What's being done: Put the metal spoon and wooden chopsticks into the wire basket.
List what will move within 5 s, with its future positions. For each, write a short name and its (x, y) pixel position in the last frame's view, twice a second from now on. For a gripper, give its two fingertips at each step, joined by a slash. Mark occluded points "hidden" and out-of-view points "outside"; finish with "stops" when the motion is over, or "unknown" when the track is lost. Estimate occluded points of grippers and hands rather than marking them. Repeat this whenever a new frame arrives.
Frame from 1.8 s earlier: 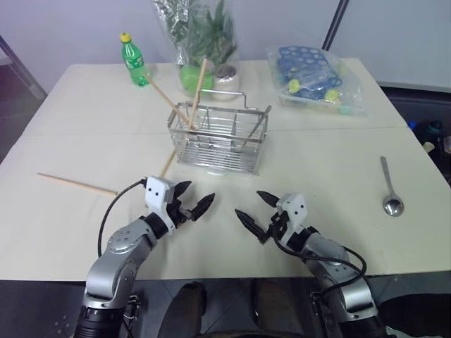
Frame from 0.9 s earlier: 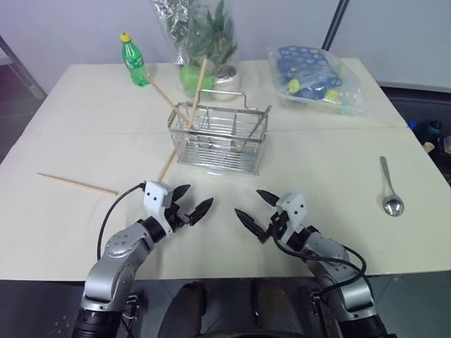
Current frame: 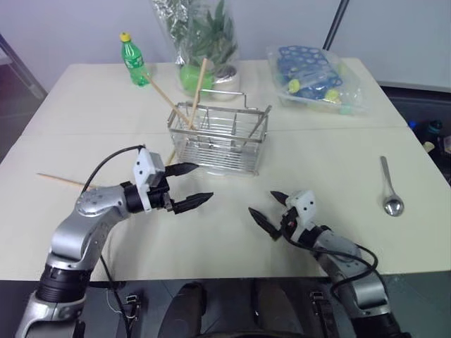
metal spoon: (390, 189) (390, 189) (390, 189) (388, 188) (385, 187) (378, 175) (363, 93) (295, 50) (245, 68) (239, 87) (243, 112)
wooden chopstick: (78, 184) (78, 184) (78, 184) (76, 185) (75, 185) (75, 185) (75, 185) (73, 186) (71, 187) stops
left gripper: (199, 165)/(214, 193) (216, 164)/(230, 194) (226, 162)/(241, 194) (226, 162)/(244, 193) (226, 167)/(241, 202) (226, 170)/(237, 206) (221, 160)/(234, 193) (199, 146)/(219, 174) (185, 142)/(210, 167) (184, 143)/(211, 167) (180, 141)/(207, 164)
right gripper: (248, 207)/(270, 191) (319, 185)/(346, 169) (368, 174)/(397, 158) (369, 176)/(399, 168) (371, 177)/(389, 175) (370, 167)/(379, 166) (359, 84)/(367, 82) (292, 42)/(299, 40) (242, 63)/(249, 61) (232, 80)/(243, 76) (228, 78)/(255, 66)

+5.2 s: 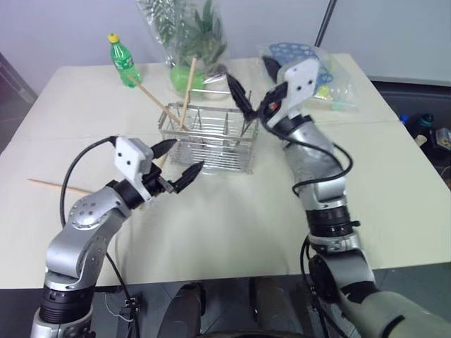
wooden chopstick: (156, 177) (158, 176) (161, 175) (162, 174) (162, 174) (163, 174) (161, 177) (148, 176) (126, 165) (123, 81) (185, 48)
wooden chopstick: (68, 189) (71, 187) (74, 184) stops
left gripper: (177, 139)/(204, 161) (128, 138)/(161, 150) (126, 149)/(160, 155) (131, 158)/(164, 160) (141, 165)/(168, 165) (149, 168)/(173, 168) (159, 175)/(166, 174) (145, 177)/(151, 175) (122, 167)/(128, 165) (120, 78)/(126, 77) (183, 27)/(190, 28)
right gripper: (226, 73)/(262, 56) (262, 98)/(296, 70) (264, 174)/(283, 139) (263, 206)/(276, 168) (261, 209)/(274, 170) (262, 207)/(276, 168) (263, 206)/(276, 166) (264, 206)/(277, 166) (266, 205)/(278, 165) (264, 186)/(281, 150) (264, 159)/(289, 129)

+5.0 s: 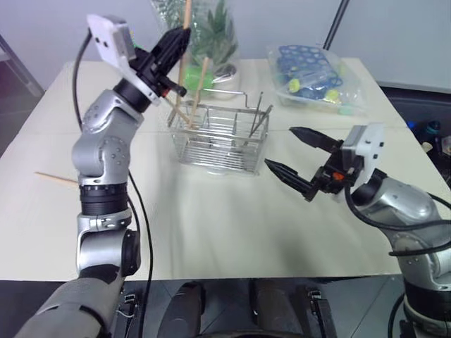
wooden chopstick: (185, 48) (199, 51) (195, 65) (192, 61) (192, 62) (193, 107) stops
left gripper: (183, 27)/(190, 28) (197, 46)/(202, 47) (191, 75)/(197, 77) (188, 74)/(194, 76) (188, 76)/(193, 78) (179, 71)/(204, 82) (121, 4)/(151, 8) (59, 131)/(87, 131) (62, 157)/(90, 147) (62, 180)/(88, 164) (68, 187)/(82, 175)
right gripper: (264, 159)/(289, 129) (259, 161)/(286, 133) (255, 160)/(283, 132) (253, 158)/(280, 128) (253, 156)/(280, 128) (253, 156)/(280, 127) (245, 173)/(267, 137) (248, 202)/(258, 158) (257, 218)/(261, 172) (265, 230)/(264, 182) (268, 227)/(268, 180)

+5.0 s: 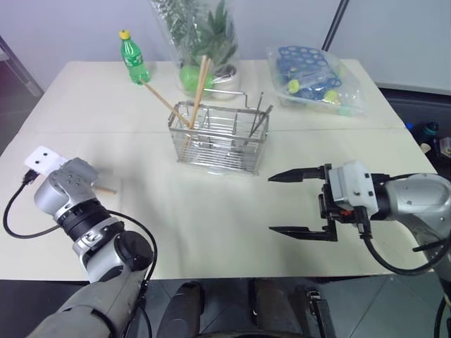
wooden chopstick: (76, 182) (75, 186) (70, 129) (84, 46) (132, 48) (181, 49) (192, 55) (193, 61) (192, 90) (194, 97) (194, 98)
left gripper: (68, 187)/(82, 175) (71, 187)/(75, 183) (66, 129)/(71, 126) (81, 44)/(87, 44) (130, 45)/(136, 45) (178, 46)/(185, 46) (189, 55)/(196, 56) (191, 65)/(198, 67) (180, 59)/(207, 70) (163, 37)/(196, 51) (139, 87)/(168, 108)
right gripper: (268, 227)/(268, 180) (271, 217)/(273, 172) (266, 205)/(273, 163) (258, 187)/(273, 150) (255, 172)/(275, 139) (252, 157)/(278, 128) (250, 154)/(277, 125) (249, 154)/(276, 125) (247, 153)/(274, 123) (249, 155)/(274, 125) (262, 152)/(283, 123)

